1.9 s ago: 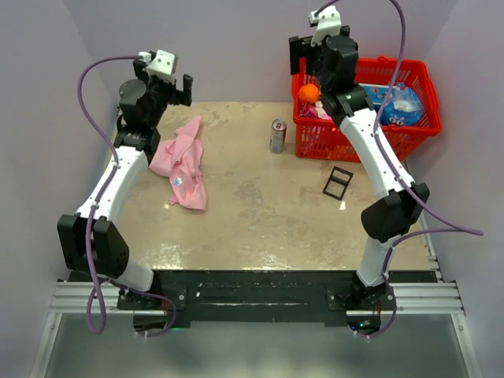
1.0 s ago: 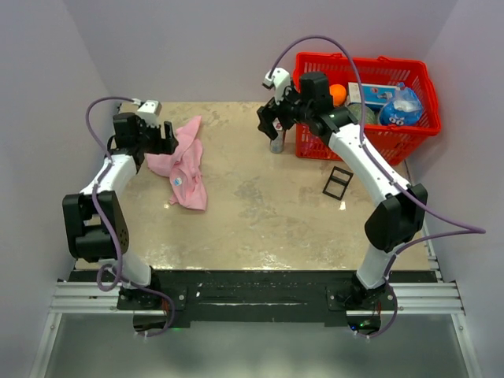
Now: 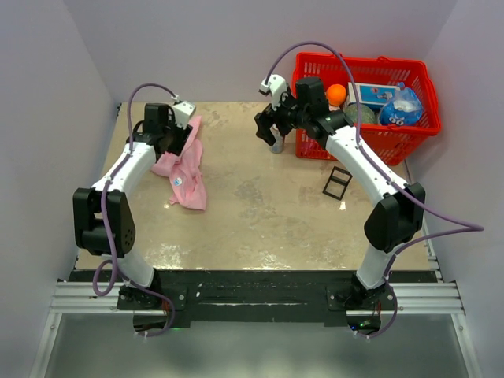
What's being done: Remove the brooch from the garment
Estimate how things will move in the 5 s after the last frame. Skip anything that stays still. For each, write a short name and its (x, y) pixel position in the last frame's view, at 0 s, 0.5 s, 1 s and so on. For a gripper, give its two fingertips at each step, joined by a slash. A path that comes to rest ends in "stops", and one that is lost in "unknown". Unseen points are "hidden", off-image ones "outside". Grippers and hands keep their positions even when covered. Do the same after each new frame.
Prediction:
pink shirt: (180, 164) (180, 164) (180, 164) (180, 164) (183, 147) (213, 149) (187, 197) (178, 206) stops
robot's left gripper: (168, 139)/(181, 146) (172, 149)/(180, 155) (173, 154)/(180, 159) (178, 160)/(180, 161) (197, 103)/(197, 103) (196, 88)/(196, 88) (151, 116)/(151, 116) (150, 151)/(150, 151) (158, 159)/(158, 159) stops
robot's right gripper: (257, 134)/(275, 113) (255, 135)/(272, 114) (255, 135)/(272, 114) (255, 138)/(271, 117) (252, 125)/(271, 107) (250, 124)/(270, 106) (244, 135)/(259, 115) (260, 198)/(259, 179) (254, 226)/(246, 210) (249, 234)/(242, 225) (241, 230)/(239, 228)

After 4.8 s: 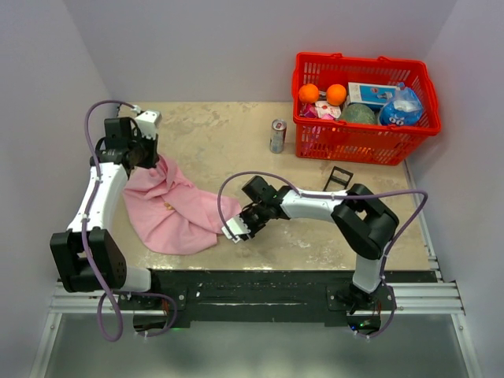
pink shirt: (177, 208) (176, 206) (212, 164) (198, 138) (182, 145) (182, 188) (205, 222) stops
gold brooch: (169, 206) (170, 206) (214, 165) (205, 148) (192, 158) (193, 191) (213, 199) stops
robot's left gripper: (157, 158)/(157, 158) (155, 157)/(155, 157) (125, 116)/(125, 116) (85, 84)/(85, 84) (23, 75)/(23, 75) (51, 106)/(51, 106) (135, 163)/(135, 163) (120, 162)/(131, 165) (153, 170)/(165, 180) (177, 192)/(183, 204) (176, 196)/(180, 206)
robot's right gripper: (242, 233)/(238, 227) (245, 215)/(245, 215) (268, 94)/(269, 94) (283, 71)/(283, 71) (314, 85)/(315, 85) (309, 123)/(309, 122) (271, 150)/(271, 149) (264, 129)/(272, 121) (270, 172)/(273, 162) (271, 196)/(274, 181) (271, 200)/(275, 185)

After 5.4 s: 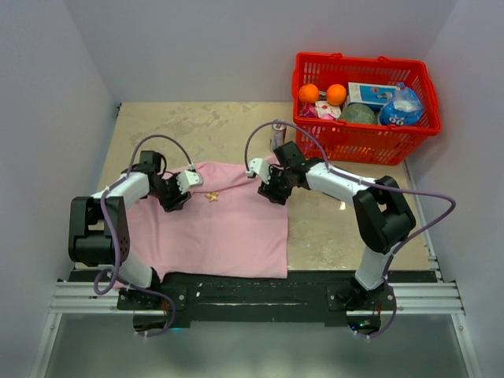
pink shirt: (205, 222) (203, 217) (200, 209) (200, 209) (200, 209) (200, 209) (201, 209) stops
gold brooch: (212, 196) (211, 194) (209, 190) (209, 190) (209, 190) (209, 190) (212, 188) (214, 184) (217, 185) hidden (222, 187)
robot's left gripper: (178, 198)/(182, 208) (180, 195)/(180, 195) (154, 112)/(155, 113) (156, 132)/(169, 139) (200, 179)/(205, 184) (202, 187)/(208, 189) (208, 189)/(210, 189) (210, 186)/(210, 186) (214, 181)/(214, 181) (217, 185)/(217, 185) (217, 187)/(217, 187)
robot's right gripper: (271, 201)/(275, 187) (272, 202)/(275, 188) (274, 201)/(277, 188) (270, 197)/(274, 184) (259, 181)/(264, 169) (262, 186)/(266, 174) (261, 186)/(266, 173) (261, 186)/(266, 173) (242, 183)/(242, 169) (223, 191)/(217, 178) (222, 189)/(218, 183)

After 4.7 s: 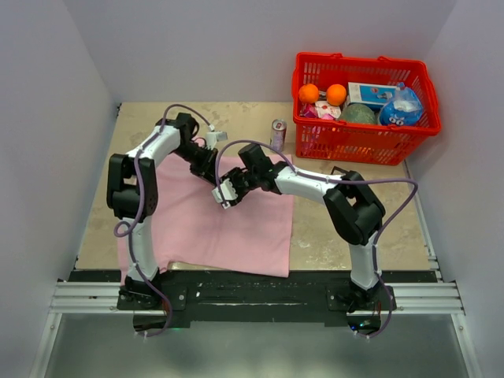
robot's right gripper: (225, 193)/(219, 183) (222, 190)/(221, 188) (225, 195)/(225, 195) (215, 170)/(216, 166) (221, 187)/(223, 181) stops

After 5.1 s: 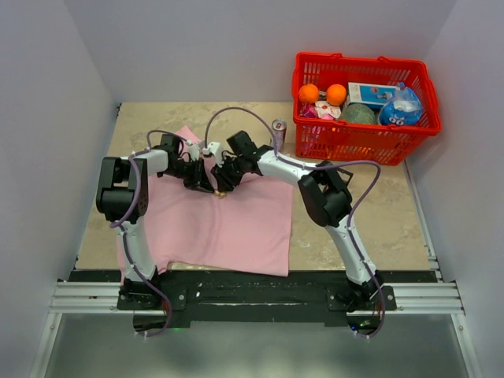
robot's left gripper: (213, 191)/(214, 191) (213, 191)/(213, 191) (213, 191)/(213, 191) (212, 190)/(213, 190) (212, 190)/(212, 190) (212, 190)/(212, 190) (212, 190)/(212, 189) (212, 189)/(212, 189) (212, 189)/(212, 189) (209, 187)/(210, 187) (207, 178)/(208, 179)
robot's right gripper: (220, 190)/(223, 183) (219, 191)/(224, 182) (217, 191)/(223, 182) (217, 189)/(223, 182) (217, 190)/(223, 181) (218, 189)/(223, 180) (215, 191)/(222, 181) (215, 191)/(221, 181) (216, 189)/(222, 179) (223, 188)/(229, 178) (235, 192)/(238, 181)

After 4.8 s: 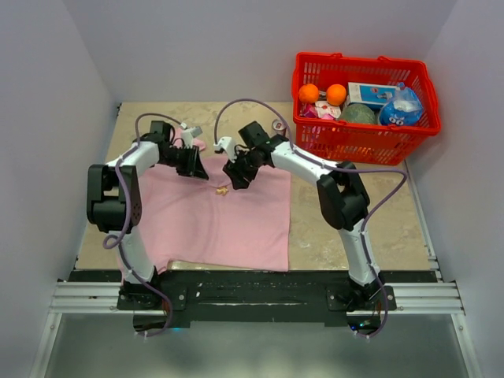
gold brooch: (222, 191) (222, 191) (222, 191) (221, 190) (217, 189) (212, 188) (212, 188) (212, 188) (212, 189) (215, 189) (220, 188)
robot's left gripper: (207, 178)/(208, 178) (205, 183)/(207, 184) (193, 190)/(195, 191) (189, 195)/(192, 196) (192, 192)/(198, 202) (201, 190)/(204, 198) (205, 186)/(212, 191) (206, 192)/(212, 193) (207, 188)/(212, 190) (212, 187)/(212, 187) (216, 186)/(216, 186)
robot's right gripper: (234, 188)/(239, 178) (226, 188)/(230, 177) (219, 191)/(224, 182) (222, 187)/(223, 186) (216, 186)/(216, 186) (215, 186)/(215, 186) (215, 186)/(215, 186) (215, 186)/(216, 186) (216, 186)/(216, 186) (215, 187)/(218, 184) (232, 185)/(232, 176)

